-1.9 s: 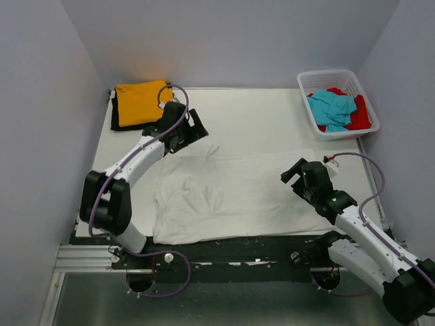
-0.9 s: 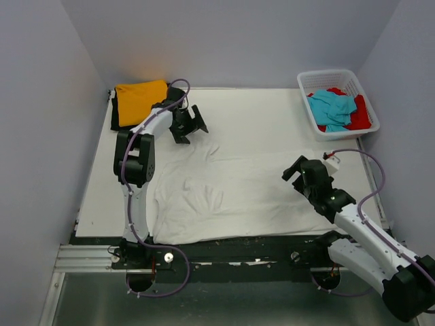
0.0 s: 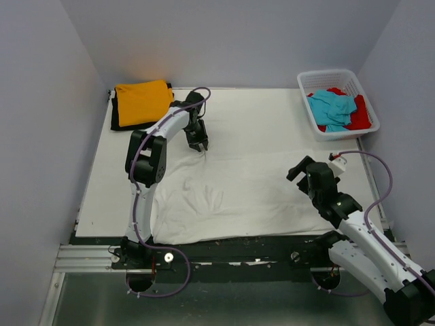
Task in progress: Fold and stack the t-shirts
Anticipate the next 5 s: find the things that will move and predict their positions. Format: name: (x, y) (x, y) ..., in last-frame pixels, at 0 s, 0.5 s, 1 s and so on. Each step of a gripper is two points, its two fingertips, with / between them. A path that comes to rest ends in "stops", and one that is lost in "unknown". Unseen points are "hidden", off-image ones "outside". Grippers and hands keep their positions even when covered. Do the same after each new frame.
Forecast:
white t-shirt: (238, 195) (238, 194) (238, 190) (238, 188) (238, 185) (237, 178) (235, 181) (235, 188) (236, 192) stops
robot's left gripper: (201, 151)/(206, 149) (203, 148)/(203, 148) (202, 141)/(203, 141) (200, 137)/(200, 137) (199, 137)/(200, 137) (199, 130)/(199, 130) (195, 142)/(195, 142) (191, 157)/(191, 157) (187, 166)/(188, 166) (187, 177)/(188, 177) (176, 205)/(199, 197)
robot's right gripper: (291, 170)/(310, 183) (291, 173)/(311, 186) (298, 148)/(317, 162) (293, 137)/(309, 147) (300, 146)/(307, 150) (302, 145)/(303, 145) (303, 149)/(303, 149) (305, 158)/(305, 158) (306, 163)/(306, 163) (306, 169)/(306, 169) (304, 181)/(319, 192)

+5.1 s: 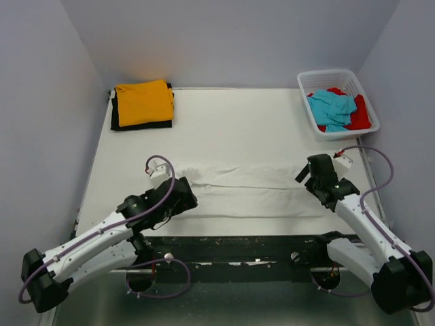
white t-shirt: (234, 192) (234, 192) (234, 192) (235, 201) (235, 201) (235, 201) (236, 184) (232, 192) stops
robot's left gripper: (172, 206)/(195, 198) (176, 144)/(198, 138) (192, 168)/(212, 163) (195, 200)/(217, 198) (191, 228)/(214, 230) (191, 197)/(210, 188) (207, 158)/(224, 147) (231, 129)/(246, 117) (219, 122)/(237, 114) (204, 145)/(221, 136) (192, 140)/(208, 129)
robot's right gripper: (303, 177)/(323, 192) (282, 167)/(301, 177) (282, 167)/(302, 175) (281, 168)/(302, 176) (281, 168)/(302, 176) (268, 169)/(286, 177) (259, 176)/(275, 185) (235, 208)/(252, 208) (239, 185)/(260, 186) (229, 184)/(248, 184) (231, 201)/(248, 200)

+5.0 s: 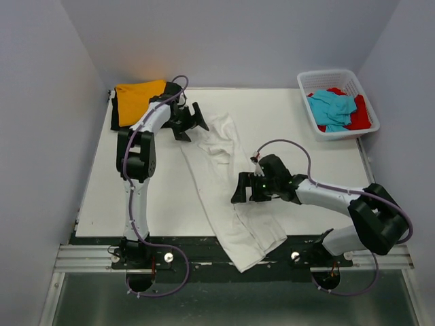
white t-shirt: (231, 191) (231, 194) (232, 190) (236, 178) (240, 167) (243, 161) (243, 161) (243, 166) (244, 163) (244, 148) (244, 141)
robot's left gripper: (192, 140)/(208, 129) (176, 127)/(195, 118) (157, 173)/(175, 160) (172, 168)/(190, 158) (198, 203)/(217, 199) (203, 226)/(218, 225) (210, 231)/(216, 230) (212, 234)/(212, 234) (220, 231)/(220, 231) (228, 167)/(228, 167) (223, 139)/(223, 139)
robot's right gripper: (231, 201)/(248, 200) (205, 141)/(225, 138) (198, 136)/(217, 133) (234, 108)/(250, 117) (232, 121)/(252, 125) (252, 189)/(273, 193) (256, 221)/(271, 224) (268, 232)/(268, 232) (266, 221)/(266, 221) (266, 175)/(267, 175) (270, 145)/(271, 145)

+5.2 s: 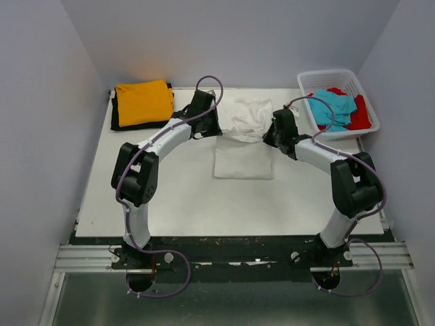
white t-shirt: (244, 139) (244, 139) (245, 138) (246, 137) (247, 136) (247, 136) (247, 136) (242, 162) (235, 172) (234, 166) (233, 159)
robot's left gripper: (220, 133)/(221, 133) (207, 137)/(227, 134) (196, 178)/(215, 172) (199, 174)/(218, 168) (214, 173)/(224, 169) (221, 174)/(223, 173) (223, 172)/(223, 172) (217, 199)/(217, 199) (213, 217)/(213, 217) (206, 168)/(206, 168) (204, 139)/(204, 139)
robot's right gripper: (265, 137)/(265, 137) (256, 131)/(275, 139) (241, 129)/(258, 134) (243, 127)/(262, 130) (269, 153)/(289, 162) (271, 164)/(289, 174) (272, 173)/(274, 175) (269, 203)/(269, 203) (269, 211)/(269, 211) (268, 159)/(268, 159) (263, 121)/(263, 121)

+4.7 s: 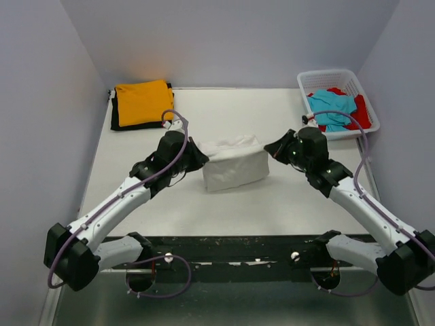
white t-shirt: (235, 163) (232, 157) (230, 151) (231, 154) (233, 162) (234, 182) (233, 191) (239, 194) (229, 176) (200, 136) (174, 105)
robot's left gripper: (207, 158)/(207, 158) (204, 134)/(205, 134) (196, 132)/(201, 130) (200, 131)/(217, 122) (220, 161)/(235, 151) (212, 190)/(227, 184) (193, 191)/(212, 186) (207, 184)/(217, 181) (214, 174)/(215, 174) (184, 113)/(185, 114) (166, 83)/(167, 83)
robot's right gripper: (267, 146)/(267, 147) (261, 118)/(262, 118) (245, 121)/(250, 123) (237, 119)/(253, 125) (234, 144)/(245, 152) (239, 181)/(248, 187) (252, 174)/(265, 176) (253, 183)/(269, 186) (256, 180)/(273, 183) (262, 179)/(280, 182) (261, 185)/(280, 188)

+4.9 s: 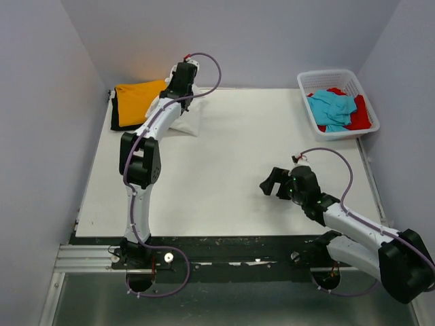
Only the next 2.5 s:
white t-shirt: (177, 107) (166, 101) (155, 95) (146, 94) (142, 98) (139, 100)
robot's left gripper: (169, 90)/(170, 91) (156, 70)/(157, 70) (147, 70)/(148, 70) (125, 81)/(143, 81) (120, 82)/(145, 76) (171, 166)/(193, 162)
robot's right gripper: (261, 184)/(280, 187) (261, 185)/(280, 187) (261, 186)/(280, 189) (262, 185)/(281, 188) (266, 177)/(285, 182) (281, 171)/(300, 179)

